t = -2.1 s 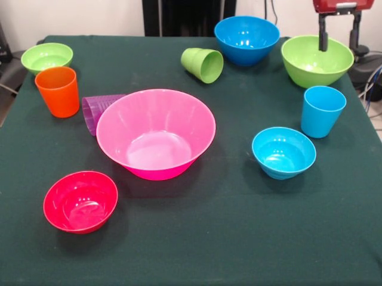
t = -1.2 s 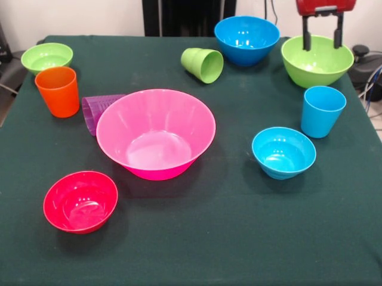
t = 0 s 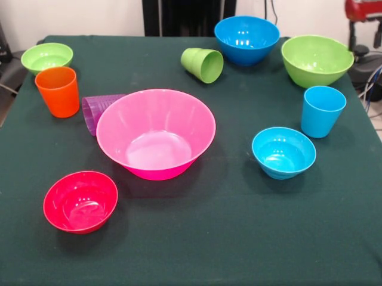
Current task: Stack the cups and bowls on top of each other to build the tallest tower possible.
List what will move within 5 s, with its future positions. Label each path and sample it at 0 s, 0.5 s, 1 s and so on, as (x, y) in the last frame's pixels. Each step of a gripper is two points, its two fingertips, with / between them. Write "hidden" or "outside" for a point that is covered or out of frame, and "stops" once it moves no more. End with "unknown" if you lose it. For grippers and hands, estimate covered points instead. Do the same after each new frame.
gripper: (377, 49)/(357, 51) (376, 68)/(363, 66) (373, 81)/(360, 76) (363, 85)/(348, 79) outside/(374, 65) outside outside/(369, 85) (363, 73)/(341, 72) (367, 65)/(345, 65) (348, 49)/(328, 47) (316, 34)/(298, 29)

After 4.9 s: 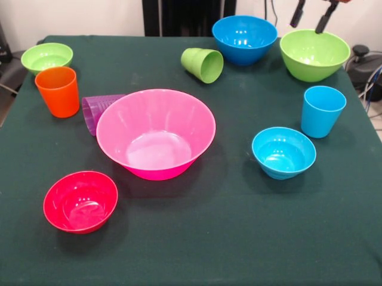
blue cup: (322, 111) (322, 111) (322, 111) (322, 112) (326, 112) (333, 110) stops
gripper: (318, 34)/(300, 29) (313, 45)/(296, 39) (304, 69)/(288, 63) (297, 100)/(277, 97) (309, 95)/(289, 94) (331, 88)/(311, 88) (337, 84)/(316, 84) (352, 77)/(329, 77) (363, 73)/(340, 73) (351, 79)/(329, 79) (340, 87)/(319, 86)

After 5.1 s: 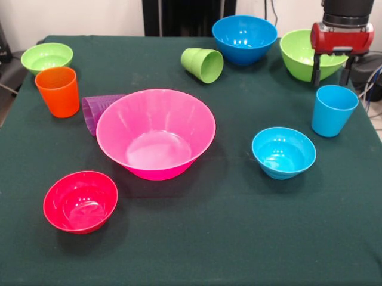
gripper: (341, 87)/(320, 87) (338, 87)/(317, 86) (337, 87)/(316, 86) (339, 86)/(317, 86) (331, 93)/(308, 91) (328, 109)/(305, 107) (318, 124)/(296, 121) (306, 135)/(285, 132) (310, 128)/(288, 125) (317, 100)/(293, 94) (336, 87)/(311, 81)

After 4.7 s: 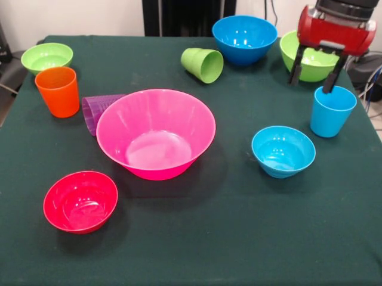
blue cup: (332, 111) (332, 111) (332, 111) (332, 111) (329, 109) (323, 105) stops
gripper: (324, 93)/(298, 87) (360, 79)/(334, 74) outside/(365, 69) (368, 99)/(345, 96) (347, 118)/(324, 116) (333, 122)/(312, 118) (335, 114)/(313, 111) (355, 81)/(331, 76) (381, 65)/(358, 60) outside/(376, 53) outside/(364, 76)

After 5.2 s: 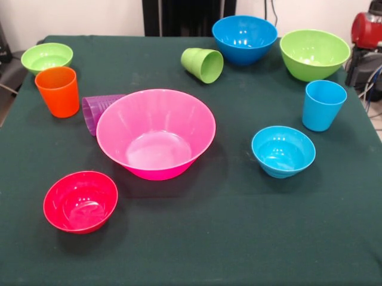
blue cup: (323, 105) (323, 105) (323, 105) (322, 105) (323, 105) (323, 105) (323, 105) (322, 105) (309, 106) (302, 106) (295, 104)
gripper: (379, 91)/(356, 88) (365, 102)/(343, 99) (353, 105)/(332, 102) (345, 102)/(324, 99) (349, 99)/(328, 96) (359, 99)/(338, 96) (351, 108)/(332, 106) (342, 112)/(322, 109) (331, 112)/(325, 111) (323, 110)/(323, 110) (319, 108)/(319, 108)

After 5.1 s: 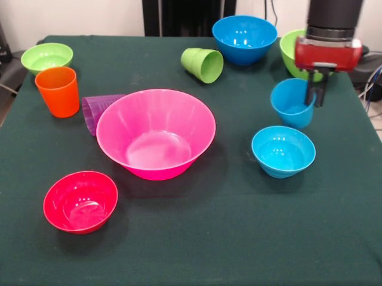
blue cup: (293, 103) (244, 79) (260, 66) (256, 74) (232, 78) (223, 76) (217, 73) (199, 70) (188, 73) (182, 81) (177, 83)
gripper: (315, 107)/(315, 107) (260, 82)/(260, 82) (279, 66)/(279, 66) (280, 73)/(280, 73) (255, 78)/(255, 78) (247, 75)/(247, 75) (241, 71)/(241, 71) (226, 66)/(226, 66) (214, 69)/(214, 69) (208, 78)/(208, 78) (197, 82)/(197, 82)

